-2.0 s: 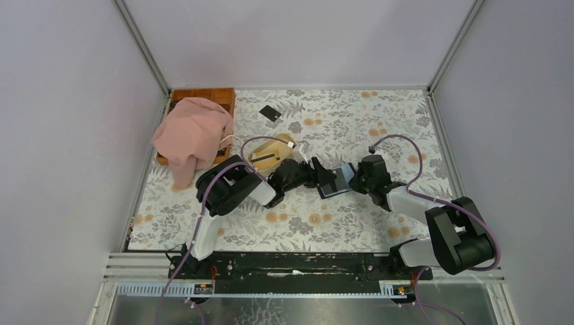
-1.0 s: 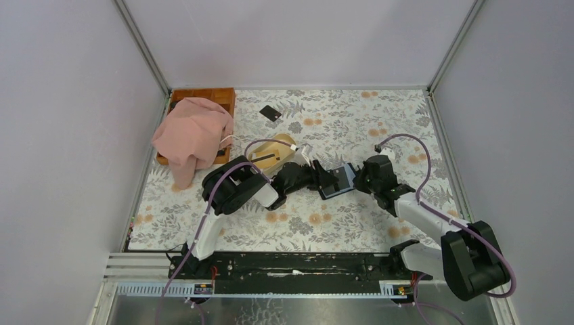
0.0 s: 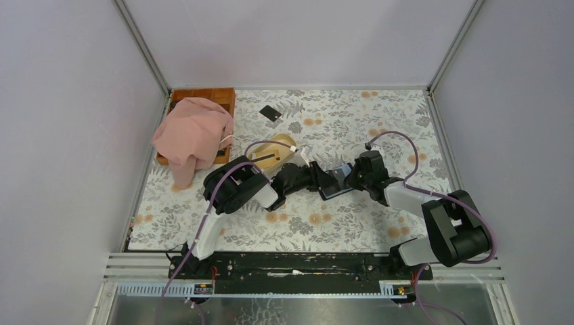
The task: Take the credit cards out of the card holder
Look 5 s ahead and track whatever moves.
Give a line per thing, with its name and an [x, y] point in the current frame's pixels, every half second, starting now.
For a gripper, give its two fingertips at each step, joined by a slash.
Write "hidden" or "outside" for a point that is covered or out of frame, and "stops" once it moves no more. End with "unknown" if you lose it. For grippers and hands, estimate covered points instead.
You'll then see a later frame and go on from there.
black credit card: [335, 180] [331, 182] [324, 182] [318, 190] [319, 208] [321, 218] [320, 213] [316, 198] [303, 166] [286, 150] [270, 149]
robot's left gripper: [333, 179]/[336, 179] [334, 180]/[334, 180] [320, 181]/[320, 181] [313, 181]/[313, 181] [317, 202]/[317, 202] [315, 213]/[315, 213] [314, 205]/[314, 205] [308, 190]/[307, 195] [271, 171]/[286, 178] [260, 174]/[279, 183] [253, 172]/[274, 179]
robot's right gripper: [346, 179]/[346, 179] [345, 179]/[345, 179] [345, 180]/[345, 180] [347, 172]/[352, 174] [329, 177]/[338, 171] [319, 202]/[322, 195] [320, 204]/[321, 203] [320, 196]/[320, 196] [308, 158]/[308, 158] [278, 139]/[278, 139] [272, 143]/[272, 143]

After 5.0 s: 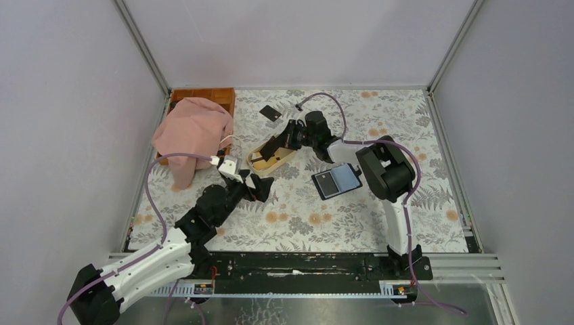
black credit card: [270, 149] [264, 155] [265, 158] stops
black credit card: [326, 184] [326, 184] [326, 184] [326, 184] [326, 184] [326, 184] [325, 190] [323, 196] [323, 195] [322, 194] [320, 191]
robot's left gripper: [253, 172]/[274, 179] [251, 174]/[272, 179] [248, 174]/[269, 178] [260, 179]/[266, 181] [310, 190]/[310, 190] [320, 188]/[320, 188] [314, 186]/[314, 186] [315, 188]/[315, 188] [310, 180]/[313, 181] [305, 178]/[317, 181] [304, 179]/[308, 179]
robot's right gripper: [272, 143]/[272, 143] [266, 149]/[267, 149] [270, 150]/[273, 150] [286, 151]/[286, 151] [324, 169]/[324, 169] [339, 178]/[339, 178] [332, 187]/[332, 187] [333, 188]/[333, 188] [338, 212]/[338, 212] [331, 208]/[331, 208] [321, 205]/[321, 205]

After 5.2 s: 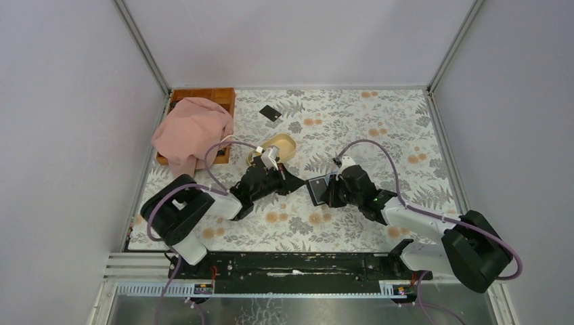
black credit card: [319, 190] [320, 190] [319, 189] [320, 189] [320, 189] [319, 188] [320, 187] [324, 186] [327, 186] [331, 184] [329, 199]
robot's left gripper: [306, 181]/[306, 181] [316, 188]/[316, 188] [315, 191]/[315, 191] [313, 191]/[313, 191] [313, 190]/[313, 190] [314, 191]/[314, 191] [314, 190]/[314, 190] [313, 189]/[313, 189] [310, 188]/[310, 188] [308, 185]/[313, 187] [322, 193]/[323, 195]
robot's right gripper: [322, 197]/[322, 197] [329, 184]/[329, 184] [326, 183]/[327, 183] [324, 183]/[329, 183] [323, 187]/[327, 187] [320, 186]/[323, 187] [317, 190]/[320, 191] [319, 189]/[322, 189] [327, 186]/[327, 186] [331, 186]/[331, 186] [328, 200]/[328, 200]

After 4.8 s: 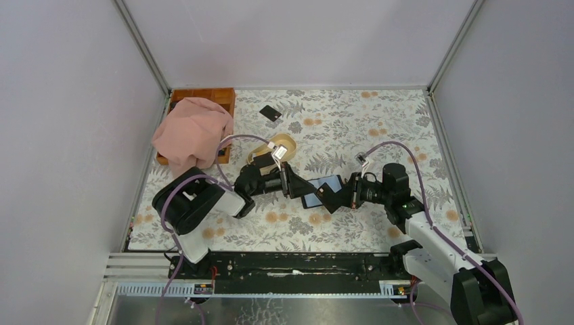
black credit card: [329, 198] [329, 202] [307, 176] [275, 153] [266, 152] [265, 155] [264, 158] stops
robot's left gripper: [315, 186]/[317, 188] [326, 202]/[326, 202] [307, 181]/[307, 181] [268, 149]/[268, 149] [268, 149]/[268, 149] [265, 151]/[265, 151] [265, 156]/[265, 156] [260, 161]/[266, 156] [257, 163]/[265, 157] [250, 172]/[259, 165] [252, 174]/[264, 168]
robot's right gripper: [328, 198]/[328, 198] [327, 202]/[327, 202] [335, 188]/[338, 187] [333, 195]/[336, 194] [332, 195]/[335, 194] stops

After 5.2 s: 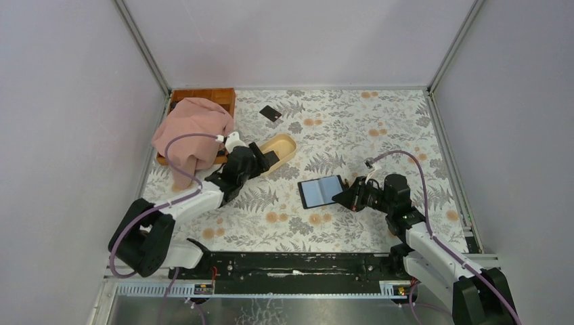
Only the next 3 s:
black credit card: [266, 160] [274, 155] [277, 154] stops
robot's left gripper: [257, 165]/[269, 160] [261, 162]/[273, 157] [261, 159]/[273, 154] [253, 163]/[270, 159] [238, 182]/[255, 179] [237, 189]/[254, 186] unknown
robot's right gripper: [332, 197]/[333, 197] [333, 197]/[333, 197] [333, 197]/[333, 197] [330, 196]/[342, 194] [342, 192]/[349, 192] [344, 193]/[350, 193] unknown

